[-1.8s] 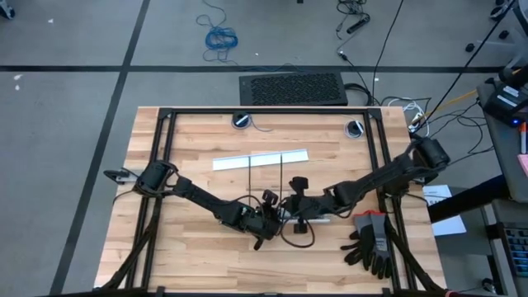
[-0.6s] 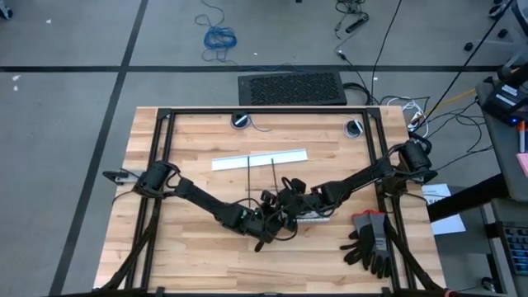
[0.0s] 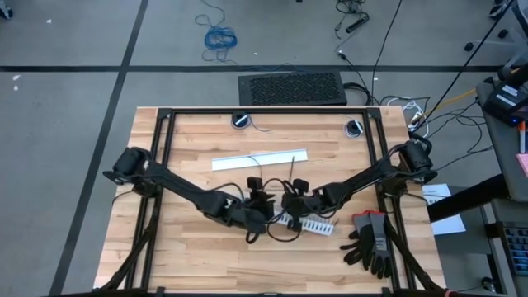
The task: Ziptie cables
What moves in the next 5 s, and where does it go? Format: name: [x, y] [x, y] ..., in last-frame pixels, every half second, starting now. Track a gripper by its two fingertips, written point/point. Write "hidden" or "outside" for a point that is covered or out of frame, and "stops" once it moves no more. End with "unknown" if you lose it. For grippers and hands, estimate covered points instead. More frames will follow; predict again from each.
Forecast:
white slotted cable duct: [282, 219] [279, 217] [276, 206] [275, 202] [274, 203] [270, 203] [262, 201] stops
flat white duct cover: [260, 159] [260, 159] [260, 159] [260, 159] [260, 159] [260, 159] [259, 158] [259, 158] [259, 157] [255, 153] [270, 151]
black zip tie: [261, 183] [253, 191] [240, 201] [237, 201] [236, 201] [234, 194] [234, 180] [235, 175] stops
black zip tie: [290, 186] [281, 188] [260, 184] [257, 181] [257, 181] [258, 180] [259, 175] stops
thin black cable: [285, 217] [281, 214] [278, 204] [277, 200] [276, 200] [273, 201] [266, 200] stops
robot's left gripper: [275, 195]/[275, 199] [273, 200]/[274, 204] [267, 197]/[267, 201] [252, 191]/[253, 195] [265, 239]/[265, 244] [244, 222]/[245, 226] [232, 209]/[233, 213] [217, 203]/[219, 206] [224, 184]/[227, 188] [239, 158]/[241, 162] [233, 150]/[235, 153]
robot's right gripper: [283, 207]/[283, 207] [282, 208]/[282, 207] [276, 195]/[278, 188] [295, 185]/[297, 179] [302, 166]/[303, 165] [298, 190]/[298, 190] [291, 195]/[291, 195] [288, 174]/[289, 172] [282, 172]/[285, 164] [284, 167]/[284, 166] [304, 155]/[304, 155]

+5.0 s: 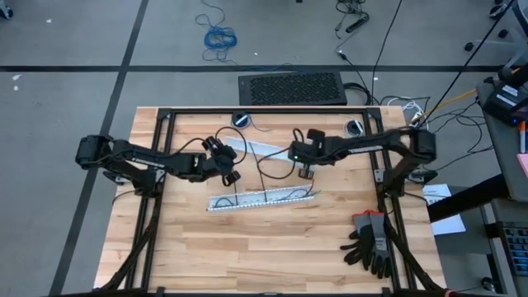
flat white duct cover: [270, 151] [280, 151] [283, 157] [285, 156] [285, 156] [285, 156] [283, 153] [285, 161] [285, 164] stops
robot's left gripper: [233, 150]/[235, 153] [250, 145]/[252, 149] [263, 148]/[264, 157] [271, 144]/[271, 159] [268, 142]/[270, 157] [265, 143]/[267, 157] [259, 144]/[262, 158] [254, 147]/[256, 161] [263, 143]/[267, 157] [270, 145]/[272, 160] [269, 158]/[270, 171]
robot's right gripper: [304, 155]/[304, 155] [309, 157]/[309, 157] [308, 167]/[308, 167] [308, 170]/[308, 170] [304, 162]/[305, 157] [299, 160]/[300, 152] [298, 157]/[299, 154] [299, 158]/[299, 158] [301, 160]/[301, 160] stops

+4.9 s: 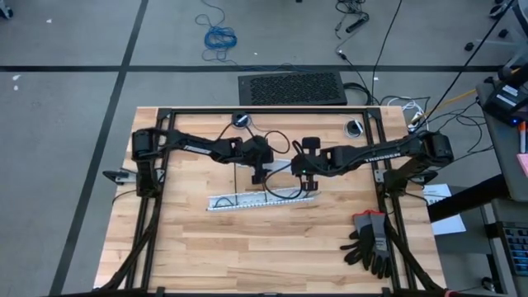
flat white duct cover: [285, 165] [286, 167] [289, 170] [294, 177] [296, 177] [299, 172] [302, 168] [303, 166] [309, 165] [316, 164] [318, 166]
robot's left gripper: [270, 156]/[271, 170] [270, 162]/[270, 165] [272, 153]/[272, 155] [287, 160]/[286, 162] [287, 158]/[287, 160] [290, 154]/[289, 156] [290, 152]/[290, 154] [290, 152]/[290, 154] [263, 142]/[264, 152] [244, 183]/[246, 198] [244, 195]/[247, 208]
robot's right gripper: [299, 163]/[299, 163] [298, 168]/[298, 168] [304, 176]/[305, 170] [300, 182]/[300, 167] [287, 178]/[289, 163] [292, 178]/[295, 163] [298, 174]/[301, 160] [298, 174]/[300, 165] [309, 173]/[311, 163] [314, 171]/[316, 161] [314, 174]/[315, 164]

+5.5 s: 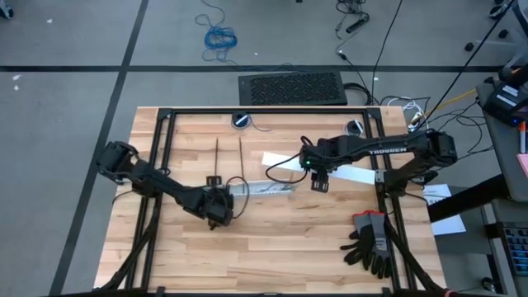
white slotted cable duct: [242, 190] [219, 192] [219, 193] stops
flat white duct cover: [319, 168] [317, 180] [321, 183] [319, 178] [318, 178] [315, 179] [311, 180] stops
black zip tie: [215, 167] [196, 170] stops
black zip tie: [243, 166] [222, 167] stops
thin black cable: [246, 190] [224, 192] [223, 193] stops
robot's left gripper: [223, 195]/[223, 200] [204, 194]/[205, 201] [238, 179]/[242, 194] [256, 179]/[258, 195] [256, 178]/[258, 192] [256, 182]/[259, 196] [257, 183]/[260, 195] [257, 188]/[259, 200] stops
robot's right gripper: [314, 176]/[316, 166] [313, 187]/[313, 176] [315, 190]/[315, 180] [315, 185]/[314, 175] [316, 185]/[315, 175] [313, 185]/[312, 175] [310, 187]/[308, 177] stops

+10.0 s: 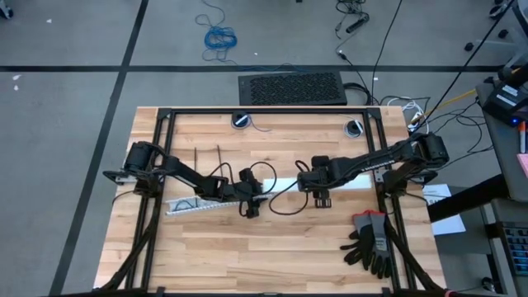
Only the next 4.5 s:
flat white duct cover: [317, 183] [315, 184] [312, 185] [311, 186] [309, 186] stops
robot's right gripper: [316, 189]/[315, 179] [312, 190]/[311, 180] [312, 191]/[311, 181] [311, 194]/[309, 184] [310, 194]/[308, 185] [309, 192]/[307, 182] [309, 193]/[307, 182] [302, 193]/[299, 179] [283, 194]/[282, 182] [265, 192]/[265, 192]

